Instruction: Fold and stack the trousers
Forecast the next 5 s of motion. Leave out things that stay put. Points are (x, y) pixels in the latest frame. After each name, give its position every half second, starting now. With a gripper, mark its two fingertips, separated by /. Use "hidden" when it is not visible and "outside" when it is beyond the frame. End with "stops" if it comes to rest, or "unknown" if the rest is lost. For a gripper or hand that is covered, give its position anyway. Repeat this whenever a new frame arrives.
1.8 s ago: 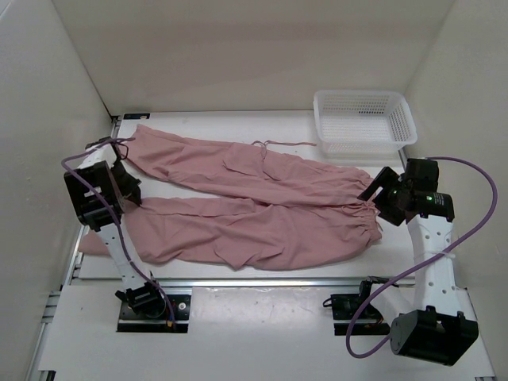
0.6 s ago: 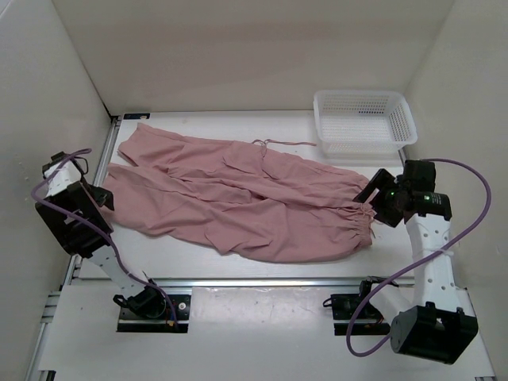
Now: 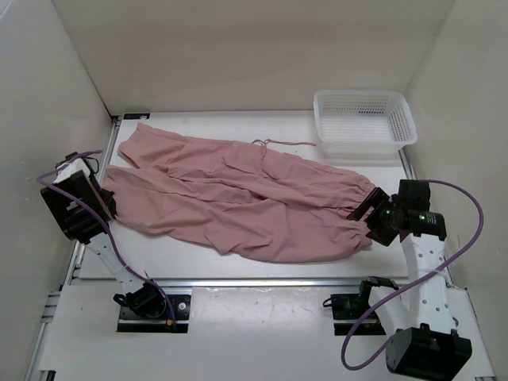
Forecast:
pink trousers: (237, 198) (237, 198) (237, 198) (242, 191) (246, 183) (253, 180) (258, 178) (260, 178) (260, 177) (259, 172) (259, 156)
robot's left gripper: (114, 217)/(114, 217) (113, 204)/(113, 204) (115, 201)/(115, 201) (109, 193)/(109, 193) (109, 147)/(109, 147) (136, 132)/(136, 132) (147, 124)/(158, 113) (130, 131)/(137, 124) (149, 181)/(166, 167) (160, 162)/(165, 157) (162, 141)/(162, 141)
robot's right gripper: (349, 217)/(366, 233) (350, 238)/(365, 256) (352, 242)/(360, 253) (378, 210)/(378, 210) (393, 209)/(393, 209) (394, 189)/(394, 189) (390, 169)/(400, 180) (379, 184)/(395, 205) (362, 209)/(377, 231) (364, 205)/(369, 214) (383, 183)/(383, 183)

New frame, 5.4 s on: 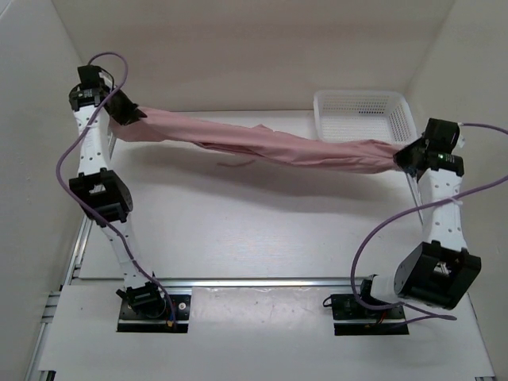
pink trousers: (257, 144) (260, 205) (260, 206) (260, 206) (259, 206) (251, 204) (265, 208) (271, 210) stops
robot's left gripper: (144, 116)/(144, 116) (135, 184)/(151, 167) (122, 213)/(138, 194) (126, 203)/(140, 185) (134, 192)/(135, 191) (122, 145)/(122, 145) (224, 197)/(251, 197) (243, 179)/(269, 183) (251, 201)/(273, 208) (251, 198)/(266, 203) (237, 173)/(237, 173)
robot's right gripper: (398, 160)/(398, 160) (386, 211)/(400, 232) (386, 204)/(399, 222) (379, 202)/(393, 220) (379, 201)/(392, 219) (378, 194)/(391, 213) stops

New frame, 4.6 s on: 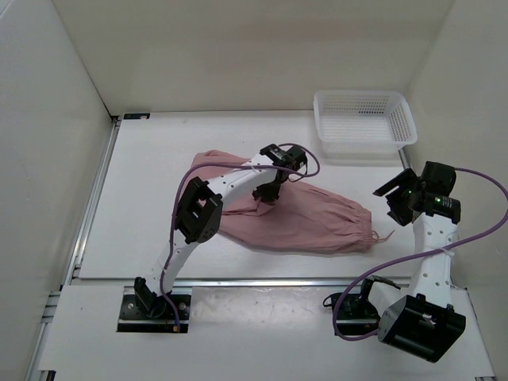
pink trousers: (271, 210) (270, 206) (271, 209) (271, 210) (271, 210) (271, 209) (270, 209) (270, 209) (270, 210) (270, 210) (215, 192)
robot's left gripper: (256, 199)/(261, 201) (232, 164)/(232, 164) (236, 202)/(259, 213) (240, 177)/(257, 182) (248, 210)/(270, 220) (253, 213)/(253, 213) (249, 204)/(249, 204) (235, 188)/(262, 195) (177, 180)/(200, 173) (189, 197)/(192, 196) (149, 157)/(149, 157)

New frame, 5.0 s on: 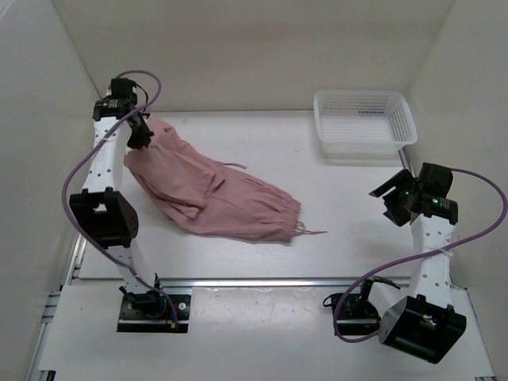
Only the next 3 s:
pink trousers: (210, 190) (217, 193) (237, 204) stops
robot's left gripper: (146, 147)/(146, 147) (221, 155)/(221, 155) (252, 191)/(279, 192) (197, 174)/(207, 171) (194, 221)/(198, 220) (193, 222)/(212, 216) (168, 162)/(197, 154)
robot's right gripper: (372, 193)/(385, 211) (369, 193)/(382, 211) (369, 193)/(382, 211) (345, 199)/(347, 201) (267, 221)/(267, 221) (274, 195)/(285, 195) (354, 157)/(386, 167)

